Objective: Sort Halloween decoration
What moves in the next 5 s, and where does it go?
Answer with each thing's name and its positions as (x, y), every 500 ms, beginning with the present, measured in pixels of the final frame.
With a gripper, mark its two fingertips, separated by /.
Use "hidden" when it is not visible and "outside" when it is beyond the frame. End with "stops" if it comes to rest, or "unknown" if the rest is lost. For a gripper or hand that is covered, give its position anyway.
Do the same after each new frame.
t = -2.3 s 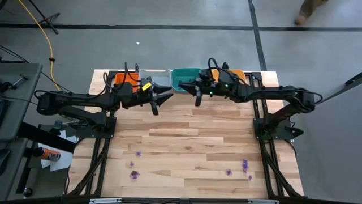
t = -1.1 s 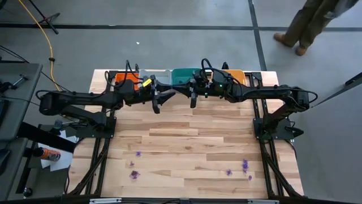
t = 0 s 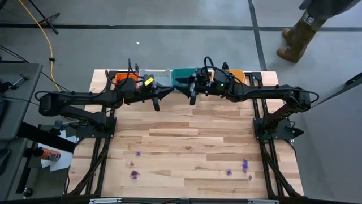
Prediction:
purple toy spider: (173, 88) hidden hidden (131, 87) (131, 87) hidden (131, 87) stops
robot's left gripper: (174, 88)/(174, 88) (135, 73)/(135, 73) (132, 78)/(132, 78) (130, 78)/(133, 78) (141, 64)/(143, 64) (154, 118)/(153, 121) (138, 141)/(138, 147) (139, 150)/(138, 155) (139, 152)/(139, 157) (139, 154)/(139, 157) (142, 153)/(142, 153)
robot's right gripper: (174, 85)/(176, 79) (182, 78)/(185, 71) (182, 79)/(185, 73) (182, 80)/(185, 74) (195, 83)/(198, 76) (198, 95)/(201, 88) stops

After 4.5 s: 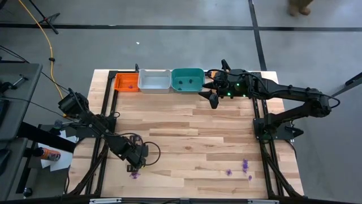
purple toy spider: hidden hidden hidden (173, 88) (172, 88) (172, 87) hidden hidden (131, 83) hidden hidden
robot's left gripper: (139, 154)/(139, 157) (142, 153)/(142, 153) (168, 120)/(168, 120) (172, 89)/(172, 89) (173, 88)/(173, 88) (170, 78)/(170, 78) (133, 65)/(133, 65) (131, 78)/(131, 78) (129, 79)/(132, 79) (134, 67)/(138, 68) (155, 74)/(158, 76)
robot's right gripper: (199, 93)/(203, 87) (199, 93)/(203, 87) (199, 92)/(203, 86) (194, 88)/(197, 81) (191, 89)/(195, 82) (191, 89)/(194, 82) (191, 88)/(195, 81) (191, 86)/(196, 80) stops

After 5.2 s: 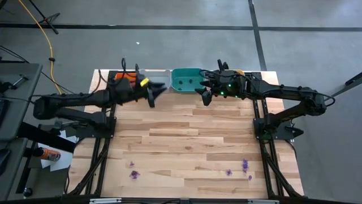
purple toy spider: (228, 172) (228, 172) (228, 172) hidden hidden hidden hidden hidden hidden (184, 92) (184, 93)
robot's left gripper: (165, 84)/(167, 87) (174, 103)/(174, 107) (174, 100)/(174, 104) (173, 100)/(174, 104) (173, 99)/(174, 103) (173, 99)/(174, 104) (173, 99)/(174, 103) (171, 93)/(172, 97) (170, 90)/(172, 95) (178, 90)/(180, 95) (184, 90)/(185, 95)
robot's right gripper: (195, 90)/(200, 84) (205, 106)/(209, 99) (204, 115)/(206, 108) (227, 166)/(233, 162) (228, 174)/(236, 170) (227, 174)/(234, 171) (231, 171)/(232, 171) (215, 124)/(215, 124) (187, 96)/(187, 96) stops

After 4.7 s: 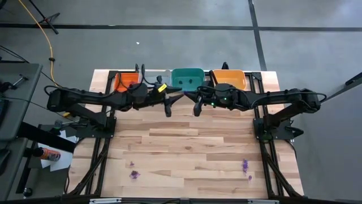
robot's left gripper: (182, 89)/(184, 94) (184, 90)/(185, 95) (184, 91)/(185, 92) (181, 90)/(181, 90) (140, 80)/(140, 80) (127, 85)/(127, 85) (126, 83)/(127, 83) (126, 82)/(131, 81) (154, 79)/(157, 80) (164, 94)/(164, 98) (166, 82)/(167, 87)
robot's right gripper: (185, 94)/(185, 94) (184, 96)/(184, 96) (184, 96)/(184, 96) (186, 94)/(188, 91) (198, 95)/(203, 88) (200, 89)/(206, 83) (200, 89)/(206, 83) (201, 90)/(207, 83) (198, 105)/(201, 97) (209, 141)/(210, 136) (236, 167)/(244, 166)

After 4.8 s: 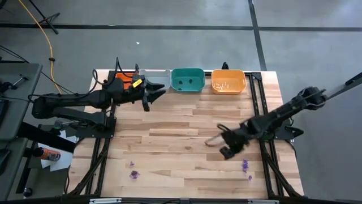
purple toy spider: (245, 163) (245, 163) (245, 163) (245, 163) (206, 117) (195, 102) (188, 99) (182, 99) (182, 96) (176, 91) (170, 87)
robot's left gripper: (165, 86)/(166, 91) (167, 79)/(169, 84) (168, 83)/(169, 88) (166, 76)/(168, 81) (165, 73)/(167, 78) (180, 90)/(181, 95) (187, 98)/(186, 103) (187, 99)/(185, 103) (185, 98)/(185, 99) (185, 98)/(185, 98) (171, 87)/(171, 87)
robot's right gripper: (225, 159)/(231, 156) (241, 161)/(249, 161) (241, 161)/(250, 161) (243, 159)/(244, 159) (213, 121)/(213, 121) (196, 98)/(196, 98) (188, 96)/(188, 96) (183, 98)/(183, 98) (183, 96)/(183, 96) (185, 94)/(184, 89) (194, 86)/(194, 79)

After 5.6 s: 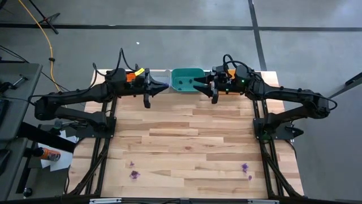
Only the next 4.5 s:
purple toy spider: (166, 85) hidden hidden hidden (123, 87) (122, 87) (122, 87) hidden hidden hidden
robot's left gripper: (168, 86)/(168, 86) (133, 72)/(133, 72) (127, 78)/(127, 78) (126, 82)/(127, 82) (125, 83)/(130, 84) (124, 78)/(130, 78) (142, 56)/(146, 57) (159, 83)/(158, 89) (161, 87)/(161, 94) (161, 87)/(161, 95)
robot's right gripper: (194, 86)/(194, 80) (194, 87)/(195, 81) (193, 87)/(195, 82) (194, 90)/(196, 85) (194, 90)/(196, 85) (194, 90)/(196, 85) (194, 90)/(196, 85) (193, 91)/(194, 86) (193, 98)/(192, 91) (193, 98)/(192, 91)

